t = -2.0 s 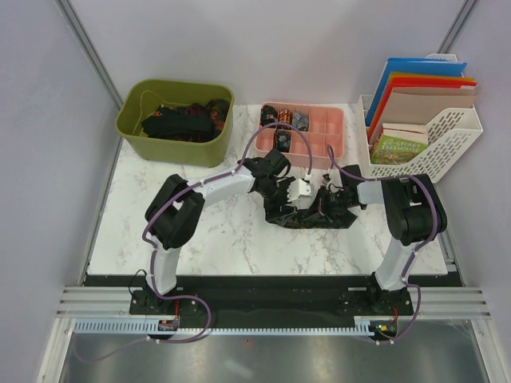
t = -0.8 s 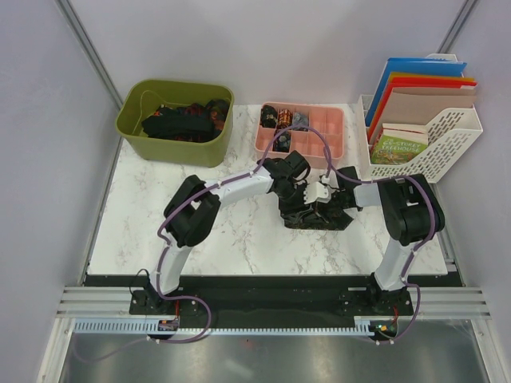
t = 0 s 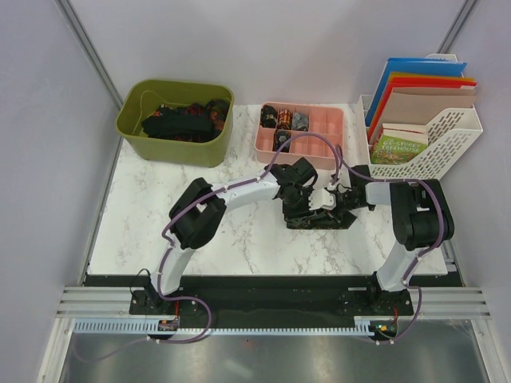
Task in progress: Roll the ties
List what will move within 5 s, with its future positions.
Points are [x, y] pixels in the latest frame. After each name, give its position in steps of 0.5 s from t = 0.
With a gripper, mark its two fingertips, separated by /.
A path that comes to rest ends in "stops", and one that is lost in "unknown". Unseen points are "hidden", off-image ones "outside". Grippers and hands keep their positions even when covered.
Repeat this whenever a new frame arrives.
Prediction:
dark patterned tie: [320, 219] [302, 212] [296, 212] [294, 212] [293, 211] [294, 210] [295, 209] [297, 210] [296, 209] stops
robot's left gripper: [297, 216]/[298, 226] [278, 208]/[278, 218] [271, 207]/[270, 216] [270, 207]/[269, 216] [270, 206]/[268, 217] [270, 200]/[268, 218] [268, 197]/[270, 215] [282, 203]/[284, 215] [287, 205]/[288, 215] [282, 206]/[283, 217] [282, 206]/[283, 216]
robot's right gripper: [307, 218]/[310, 221] [308, 207]/[312, 212] [284, 201]/[286, 205] [280, 204]/[283, 208] [281, 209]/[281, 209] [287, 212]/[287, 212] [287, 212]/[287, 212] [287, 212]/[287, 212] [286, 212]/[286, 212] [280, 212]/[280, 212] [282, 210]/[283, 211]

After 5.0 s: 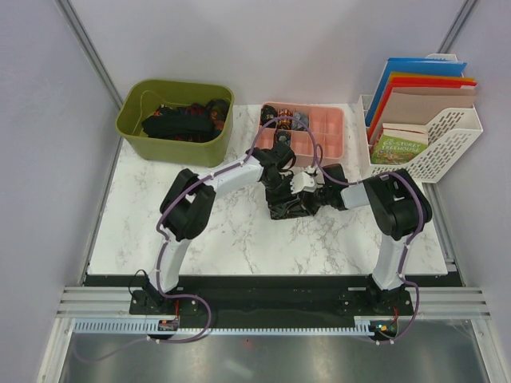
robot's right gripper: [282, 210]/[283, 211] [296, 200]/[298, 202] [299, 206]/[301, 208] [297, 208]/[300, 210] [288, 210]/[291, 215] [285, 213]/[285, 213] [285, 213]/[285, 213] [289, 214]/[289, 214] stops

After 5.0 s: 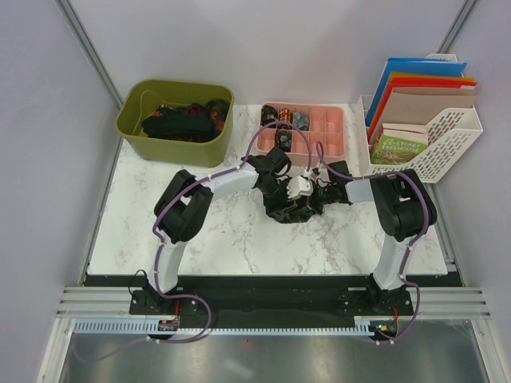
robot's right gripper: [290, 213]/[290, 213] [289, 210]/[293, 214] [289, 208]/[294, 213] [290, 203]/[296, 210] [285, 201]/[291, 207] [287, 206]/[287, 206] [289, 207]/[289, 207] stops

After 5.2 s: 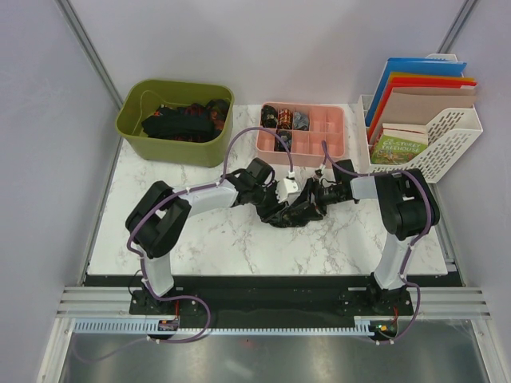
robot's left gripper: [277, 210]/[280, 220] [276, 210]/[279, 221] [276, 208]/[278, 220] [276, 208]/[279, 220] [277, 208]/[279, 220] [281, 205]/[285, 220] [282, 204]/[286, 222] [289, 207]/[290, 216] [292, 208]/[293, 217] stops
robot's right gripper: [290, 210]/[298, 219] [293, 207]/[300, 214] [289, 209]/[293, 214] [289, 212]/[289, 212] [290, 213]/[290, 213] [292, 215]/[292, 215] [293, 216]/[293, 216] [293, 216]/[293, 216] [298, 210]/[301, 212] [299, 208]/[311, 217] [291, 209]/[301, 217]

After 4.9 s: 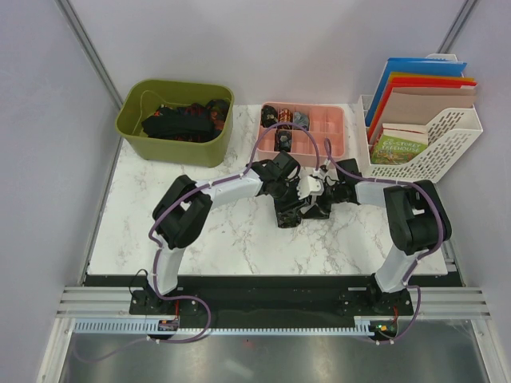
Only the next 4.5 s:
dark patterned tie: [289, 218] [289, 218] [289, 216] [292, 205] [303, 160] [327, 129] [335, 139] [334, 145] stops
robot's left gripper: [293, 209]/[294, 218] [293, 209]/[294, 218] [286, 206]/[290, 223] [274, 185]/[281, 207] [258, 187]/[269, 207] [246, 192]/[259, 209] [244, 195]/[256, 211] [242, 200]/[255, 216] [241, 200]/[254, 216] [236, 191]/[250, 206]
robot's right gripper: [291, 208]/[303, 217] [293, 212]/[295, 214] [295, 210]/[295, 210] [299, 204]/[299, 204] [313, 148]/[313, 148] [333, 125]/[333, 125] [339, 133]/[339, 133] [336, 144]/[336, 144] [327, 145]/[337, 144] [316, 118]/[342, 117]

